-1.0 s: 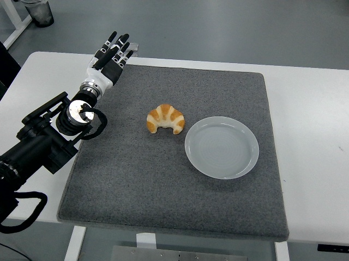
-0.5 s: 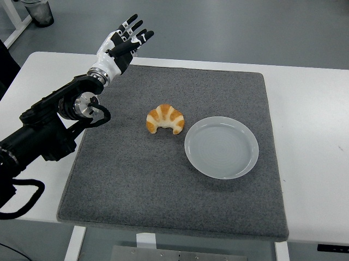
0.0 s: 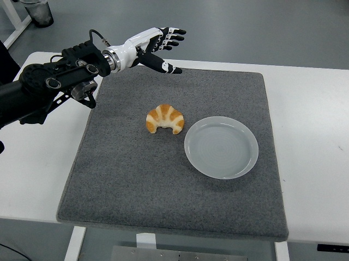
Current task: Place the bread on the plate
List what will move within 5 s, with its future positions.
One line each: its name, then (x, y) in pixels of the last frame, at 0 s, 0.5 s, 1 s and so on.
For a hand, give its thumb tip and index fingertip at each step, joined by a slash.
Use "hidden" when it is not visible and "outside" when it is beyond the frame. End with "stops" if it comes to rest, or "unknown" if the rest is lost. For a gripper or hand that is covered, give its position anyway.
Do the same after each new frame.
croissant bread: (165, 119) (165, 119) (165, 119) (165, 119) (165, 119) (164, 121) (168, 108) (182, 65) (231, 83) (234, 124) (223, 145)
left robot hand: (181, 71)/(185, 32) (167, 112)/(188, 80) (158, 133)/(188, 105) (159, 136)/(188, 109) (164, 131)/(186, 114) (166, 131)/(184, 121) (172, 118)/(189, 109) (186, 76)/(205, 66) (235, 94)/(258, 86) (236, 132)/(258, 127) (224, 152)/(245, 150)

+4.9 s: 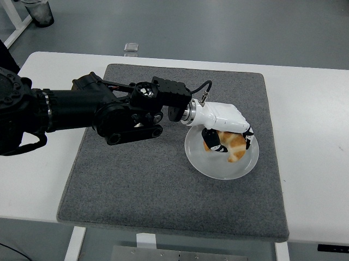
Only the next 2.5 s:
croissant bread: (225, 144) (217, 148) (220, 148) stops
left robot hand: (226, 151)/(247, 148) (218, 154)/(237, 153) (220, 155)/(242, 152) (227, 146)/(268, 119) (251, 78)/(268, 32) (202, 18)/(184, 0)

